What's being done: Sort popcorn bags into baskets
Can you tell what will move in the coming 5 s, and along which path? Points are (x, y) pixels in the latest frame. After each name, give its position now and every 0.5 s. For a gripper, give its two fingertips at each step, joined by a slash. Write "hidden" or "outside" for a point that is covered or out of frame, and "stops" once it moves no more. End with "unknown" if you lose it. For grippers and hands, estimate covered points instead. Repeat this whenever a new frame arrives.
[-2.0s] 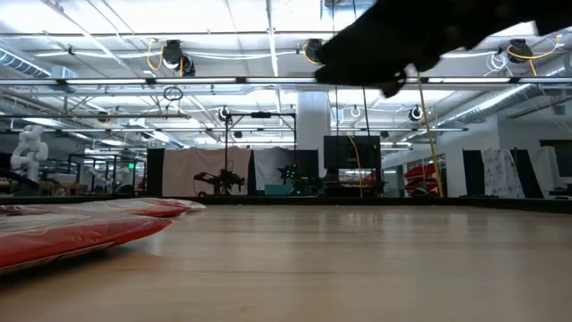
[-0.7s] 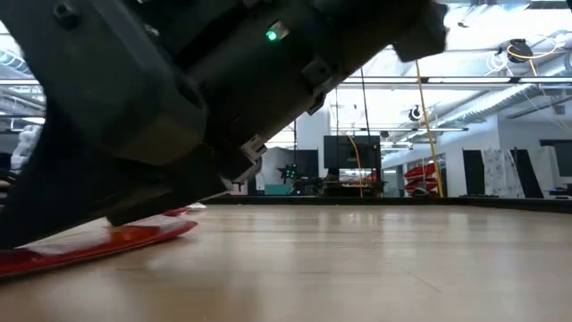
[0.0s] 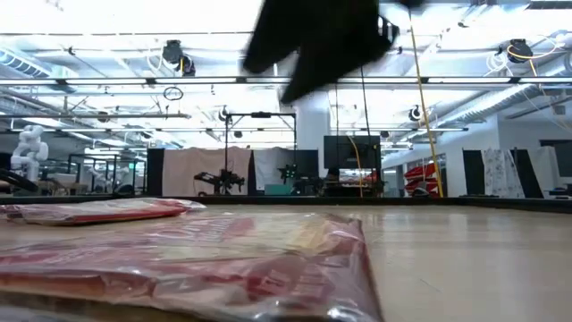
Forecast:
red popcorn bag: (197, 261) (197, 261) (222, 243) (300, 225) (344, 174) (343, 140) (341, 132) (322, 103) (272, 103) (277, 105) (284, 105)
robot's left gripper: outside outside outside outside (211, 17)/(213, 6) (255, 38)/(264, 6) (314, 129)/(335, 105) (294, 86)/(295, 83) (245, 100)/(244, 98) (247, 99)/(246, 98) (253, 91)/(252, 85)
robot's right gripper: (256, 102)/(286, 123) (188, 170)/(229, 184) (295, 276)/(305, 269) (327, 196)/(327, 196) (343, 83)/(343, 83) (344, 53)/(344, 53) (340, 37)/(340, 37) outside (362, 0)/(359, 42) (307, 83)/(315, 100) (316, 91)/(316, 92)

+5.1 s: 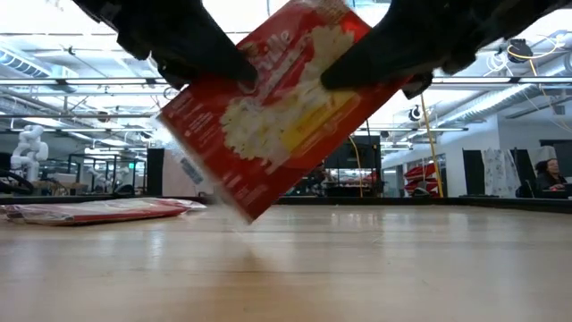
red popcorn bag: (286, 105) (354, 19) (322, 4) hidden hidden hidden hidden hidden hidden hidden hidden
robot's left gripper: (256, 87)/(255, 76) outside outside outside outside outside outside outside outside outside outside
robot's right gripper: (325, 83)/(325, 85) outside outside outside outside outside outside outside outside/(394, 10) (386, 51)/(380, 64) (379, 51)/(375, 60)

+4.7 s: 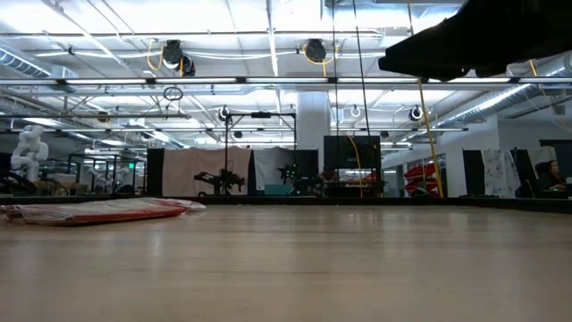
robot's left gripper: outside outside outside outside outside outside outside outside (127, 29)/(126, 28) (137, 79)/(137, 79) (151, 79)/(152, 78)
robot's right gripper: (386, 55)/(380, 65) (376, 52)/(372, 60) (377, 50)/(371, 59) (377, 50)/(372, 59) (381, 51)/(373, 63) (390, 47)/(378, 63) (391, 56)/(379, 69) (338, 54)/(337, 72) (213, 127)/(225, 133) (175, 158)/(192, 162) (173, 186)/(188, 193)

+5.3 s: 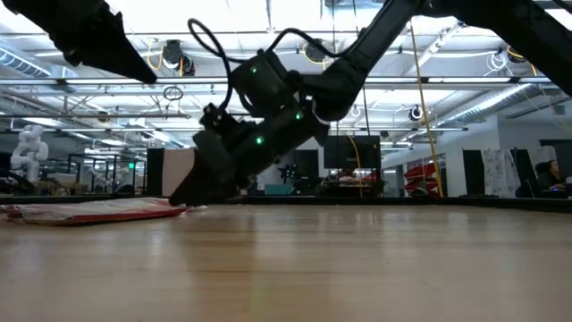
red popcorn bag: (95, 212) (117, 212) (139, 211) (147, 212) (145, 213) (157, 211) (222, 190) (239, 176) (245, 165) (252, 155) (268, 147)
robot's left gripper: (156, 81)/(157, 81) (165, 73)/(166, 73) (163, 76)/(164, 75) (166, 79)/(166, 79) (164, 82)/(165, 81) (167, 84)/(168, 84) (189, 91)/(190, 89) (228, 115)/(232, 100) (242, 163)/(241, 152) (248, 112)/(247, 111) (257, 89)/(257, 88)
robot's right gripper: (171, 202)/(187, 204) (169, 212)/(177, 213) (197, 197)/(197, 197) (274, 220)/(275, 221) (244, 201)/(260, 204) (233, 213)/(239, 217) (274, 156)/(274, 156) (285, 128)/(285, 128) (282, 122)/(282, 122) (309, 88)/(309, 92) (290, 74)/(296, 100)

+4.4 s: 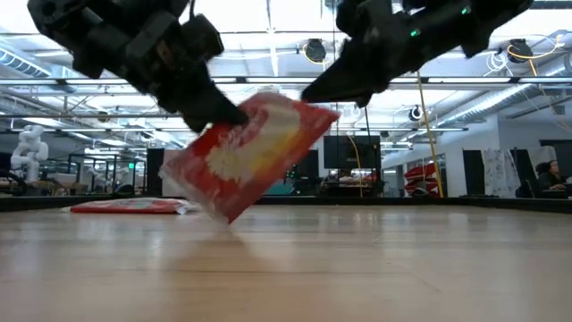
red popcorn bag: (249, 157) (265, 149) (281, 141) (297, 133) (329, 41) hidden hidden hidden hidden hidden hidden
robot's left gripper: (247, 124)/(246, 122) (253, 100)/(253, 99) (261, 83)/(260, 81) (253, 71)/(256, 69) (254, 45)/(262, 33) outside outside outside outside outside outside
robot's right gripper: (298, 96)/(298, 97) (297, 73)/(303, 98) (280, 92)/(282, 101) (306, 106)/(306, 107) (340, 32)/(340, 33) outside outside outside outside outside/(315, 15) (332, 46)/(326, 64)

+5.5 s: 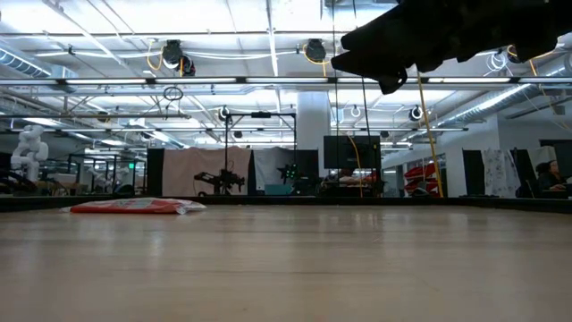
robot's right gripper: (339, 42)/(331, 62) (341, 46)/(332, 64) (344, 50)/(335, 68) (346, 49)/(336, 67) (346, 49)/(336, 67) (347, 46)/(337, 66) (362, 35)/(346, 57) (361, 32)/(345, 53) (359, 28)/(344, 50) (351, 27)/(341, 50) (349, 30)/(339, 52)

